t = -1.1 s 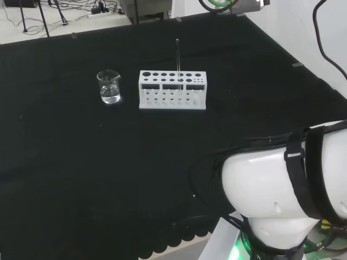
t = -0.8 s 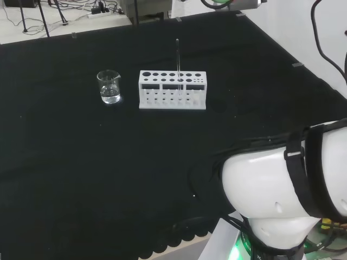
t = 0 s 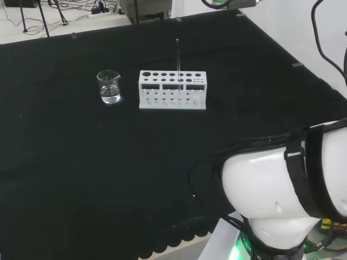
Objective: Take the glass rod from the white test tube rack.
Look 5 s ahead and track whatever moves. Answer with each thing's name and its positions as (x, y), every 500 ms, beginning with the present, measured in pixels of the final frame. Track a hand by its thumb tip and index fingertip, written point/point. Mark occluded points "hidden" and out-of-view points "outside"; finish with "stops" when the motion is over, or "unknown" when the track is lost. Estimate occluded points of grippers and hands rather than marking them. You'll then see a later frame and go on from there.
five-fingered robot hand: outside outside outside (209, 19)/(172, 10) (213, 28)/(175, 19) (209, 42)/(173, 35) (203, 53)/(170, 48) (202, 54)/(172, 50) (201, 56)/(174, 52) (198, 57)/(173, 53) (194, 56)/(171, 52)

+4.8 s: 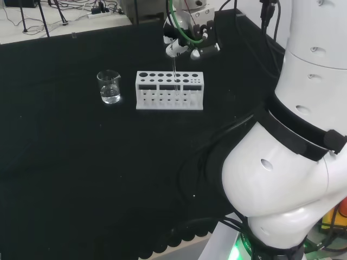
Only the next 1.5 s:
glass rod: (175, 69) (176, 68) (177, 56) (179, 43)
five-fingered robot hand: (194, 55)/(170, 53) (193, 56)/(173, 52) (196, 41)/(175, 36) (198, 26)/(177, 21)

